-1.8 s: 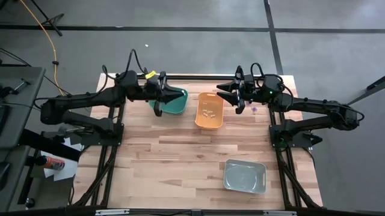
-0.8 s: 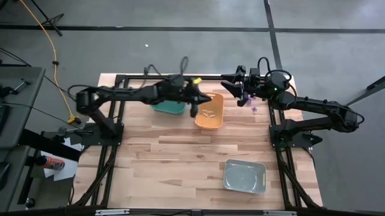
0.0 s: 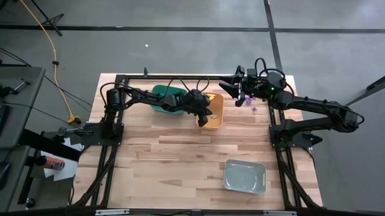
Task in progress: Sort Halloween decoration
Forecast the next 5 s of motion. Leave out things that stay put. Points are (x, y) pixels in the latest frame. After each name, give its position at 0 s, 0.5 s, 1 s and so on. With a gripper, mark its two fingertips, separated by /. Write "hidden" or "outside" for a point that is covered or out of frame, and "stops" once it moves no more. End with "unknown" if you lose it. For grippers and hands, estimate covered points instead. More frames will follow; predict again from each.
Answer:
robot's left gripper: (211, 113)/(211, 113) (193, 90)/(195, 93) (147, 81)/(152, 82) (137, 93)/(142, 94) (145, 99)/(150, 100) (144, 88)/(149, 89) (143, 97)/(147, 98) (145, 97)/(148, 99) (145, 95)/(148, 97) (145, 97)/(148, 99) (145, 98)/(148, 100)

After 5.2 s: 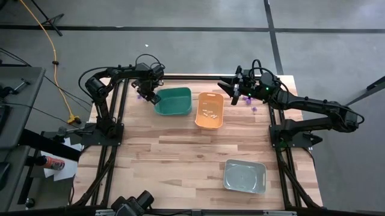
small white toy bone: hidden hidden hidden hidden hidden hidden hidden (191, 94) (204, 101) hidden hidden
robot's left gripper: (144, 98)/(147, 101) (145, 99)/(147, 100) (144, 101)/(145, 102) (146, 100)/(146, 100) (146, 96)/(146, 96) (154, 80)/(154, 80) (179, 79)/(179, 79) (187, 92)/(187, 92) (202, 95)/(202, 95) (210, 114)/(210, 114) (208, 119)/(208, 119)

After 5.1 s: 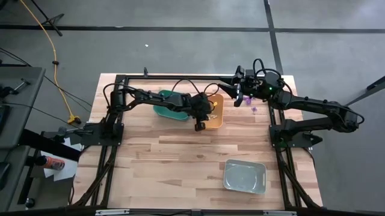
robot's left gripper: (208, 119)/(208, 119) (207, 115)/(208, 119) (190, 70)/(193, 74) (169, 79)/(170, 83) (170, 87)/(171, 91) (168, 82)/(170, 86) (137, 79)/(142, 80) (134, 89)/(139, 89) (135, 93)/(139, 93) (138, 92)/(142, 91) (132, 86)/(136, 85)
robot's right gripper: (219, 84)/(219, 78) (219, 83)/(220, 77) (220, 80)/(221, 74) (220, 81)/(221, 75) (219, 89)/(219, 83) (219, 89)/(219, 82) (219, 83)/(220, 77) (217, 86)/(219, 81) (217, 90)/(218, 84) stops

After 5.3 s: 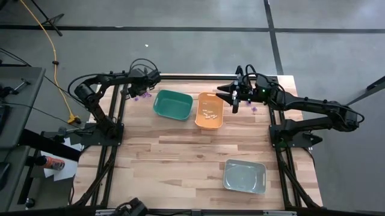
robot's left gripper: (132, 93)/(136, 92) (129, 94)/(129, 94) (128, 93)/(128, 93) (129, 95)/(129, 95) (134, 95)/(134, 95) (136, 91)/(136, 91) (140, 93)/(140, 93) (137, 94)/(138, 94) (136, 96)/(141, 96) stops

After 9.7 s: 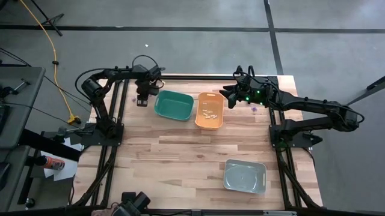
robot's left gripper: (142, 97)/(142, 99) (141, 99)/(141, 101) (141, 100)/(141, 100) (144, 94)/(144, 94) (149, 65)/(149, 65) (153, 87)/(153, 87) (150, 111)/(150, 111) (145, 115)/(145, 118) (143, 121)/(141, 128) (146, 124)/(144, 131) (144, 126)/(142, 132)

